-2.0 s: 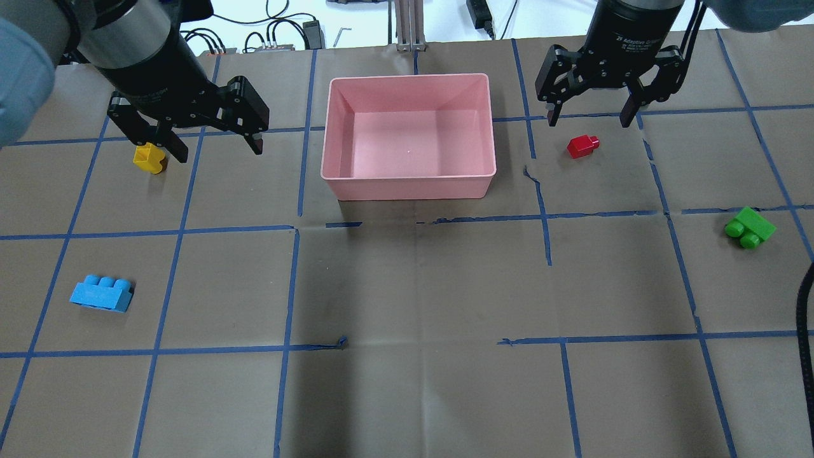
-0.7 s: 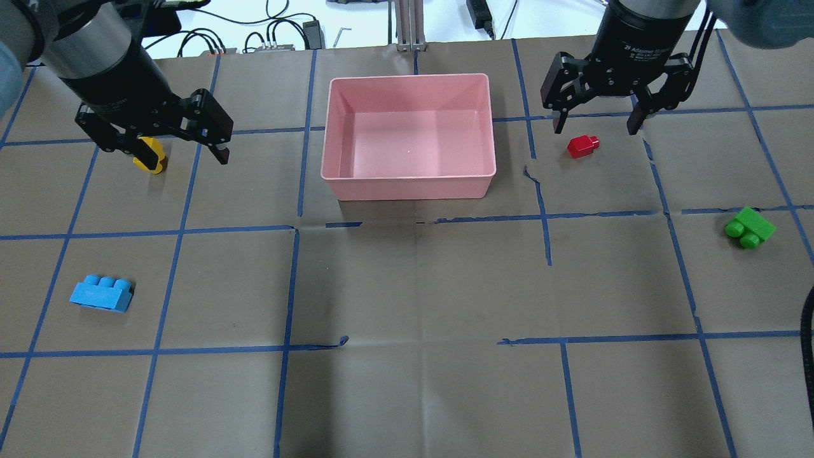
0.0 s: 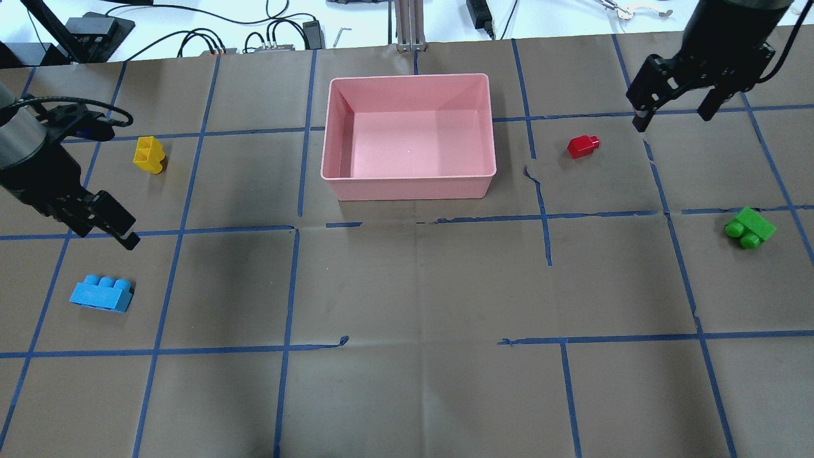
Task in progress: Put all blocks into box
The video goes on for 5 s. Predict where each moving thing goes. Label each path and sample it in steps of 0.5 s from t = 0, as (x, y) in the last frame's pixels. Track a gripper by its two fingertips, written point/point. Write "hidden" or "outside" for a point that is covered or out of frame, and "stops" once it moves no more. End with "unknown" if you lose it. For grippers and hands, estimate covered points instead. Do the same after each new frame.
blue block: (102, 294) (102, 294) (102, 294) (102, 294) (102, 294) (102, 294) (102, 294) (102, 294) (101, 296) (97, 287) (92, 272)
green block: (749, 228) (749, 228) (749, 228) (749, 228) (749, 228) (749, 228) (749, 228) (748, 229) (768, 211) (767, 183) (755, 149)
robot's left gripper: (91, 232)/(136, 243) (65, 253)/(81, 288) (62, 269)/(48, 315) (79, 268)/(55, 313) (94, 270)/(70, 314) (100, 273)/(77, 317) (107, 275)/(85, 318) (110, 278)/(88, 321) (112, 278)/(91, 321) (109, 281)/(94, 312) (93, 278)/(91, 282)
robot's right gripper: (638, 129)/(698, 119) (742, 147)/(780, 125) (804, 189)/outside (768, 220)/(792, 190) (746, 236)/(768, 208) (736, 242)/(759, 215) (731, 249)/(753, 224) (734, 246)/(751, 227) (748, 235)/(764, 217) (769, 194)/(790, 174) (745, 143)/(770, 124)

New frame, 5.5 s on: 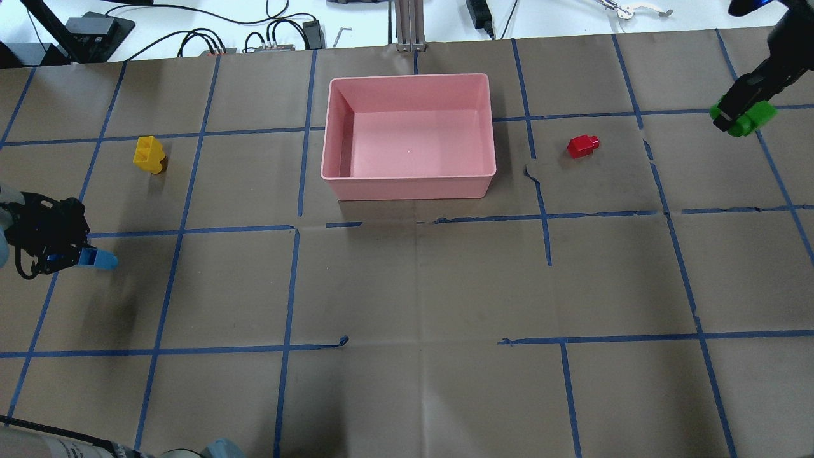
blue block: (86, 257) (130, 182) (203, 147) (291, 132) (355, 127) (378, 167) stops
green block: (743, 116) (718, 113) (707, 112) (703, 113) (701, 113) (700, 114) (628, 114) (538, 121) (471, 136) (443, 148) (440, 164)
robot's left gripper: (98, 247)/(96, 251) (139, 170)/(138, 174) (235, 123)/(235, 126) (323, 118)/(324, 120) (352, 123)/(356, 128) (330, 104)/(349, 131) (219, 95)/(249, 118) (130, 125)/(165, 138) (118, 138)/(155, 147) (130, 153)/(163, 160) (142, 159)/(159, 162)
robot's right gripper: (714, 126)/(743, 110) (686, 121)/(718, 108) (677, 122)/(710, 111) (672, 121)/(708, 113) (669, 121)/(706, 115) (663, 121)/(700, 115) (593, 122)/(630, 117) (487, 129)/(523, 127) (443, 142)/(476, 141) (421, 155)/(452, 155) (402, 132)/(447, 134)

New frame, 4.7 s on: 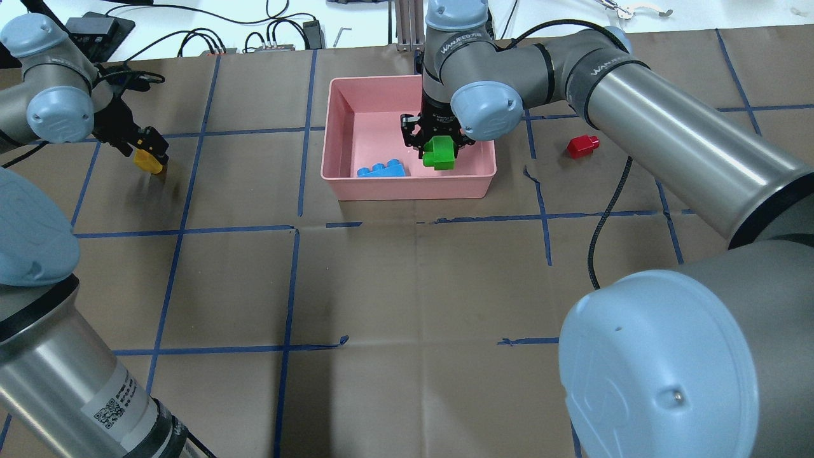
yellow block: (150, 156) (151, 149) (179, 125) (277, 114) (383, 123) (385, 117) (375, 120) (366, 133) (356, 145) stops
robot's left gripper: (135, 157)/(165, 163) (141, 155)/(154, 158) (186, 125)/(199, 131) (311, 113)/(322, 123) (378, 129)/(388, 140) (374, 116)/(396, 142) (346, 112)/(375, 142) (334, 108)/(365, 140) (290, 117)/(334, 145) (247, 161)/(306, 177) (190, 159)/(258, 159)
robot's right gripper: (417, 152)/(449, 152) (403, 121)/(449, 122) (460, 95)/(507, 95) (543, 96)/(586, 91) (565, 114)/(607, 110) (565, 114)/(609, 124) (570, 121)/(610, 139) (567, 139)/(605, 158) (569, 146)/(600, 161) (576, 150)/(591, 158) (578, 143)/(592, 151)

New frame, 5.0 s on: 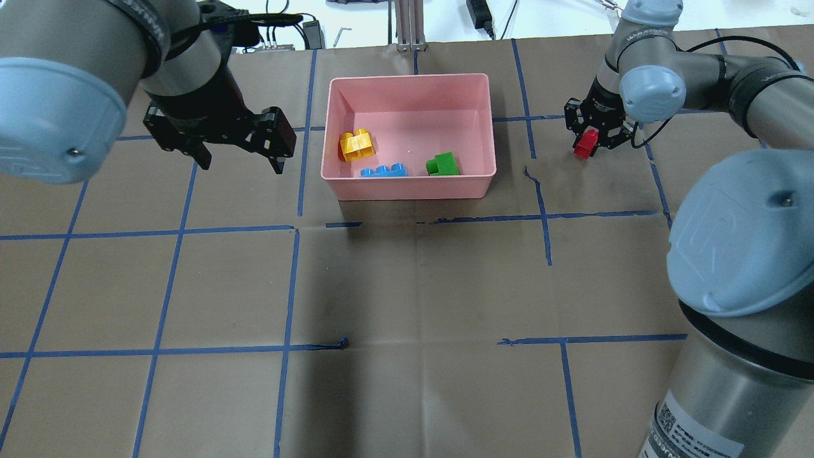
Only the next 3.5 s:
red block: (585, 142) (581, 104) (518, 93) (465, 97) (441, 108) (438, 120) stops
robot's left gripper: (190, 159)/(258, 159) (157, 153)/(227, 147) stops
robot's right gripper: (578, 143)/(592, 151) (570, 111)/(585, 118) (493, 97)/(510, 103) (444, 100)/(460, 105) (432, 106)/(450, 112) (426, 89)/(464, 102) (451, 73)/(502, 87) (517, 107)/(577, 113)

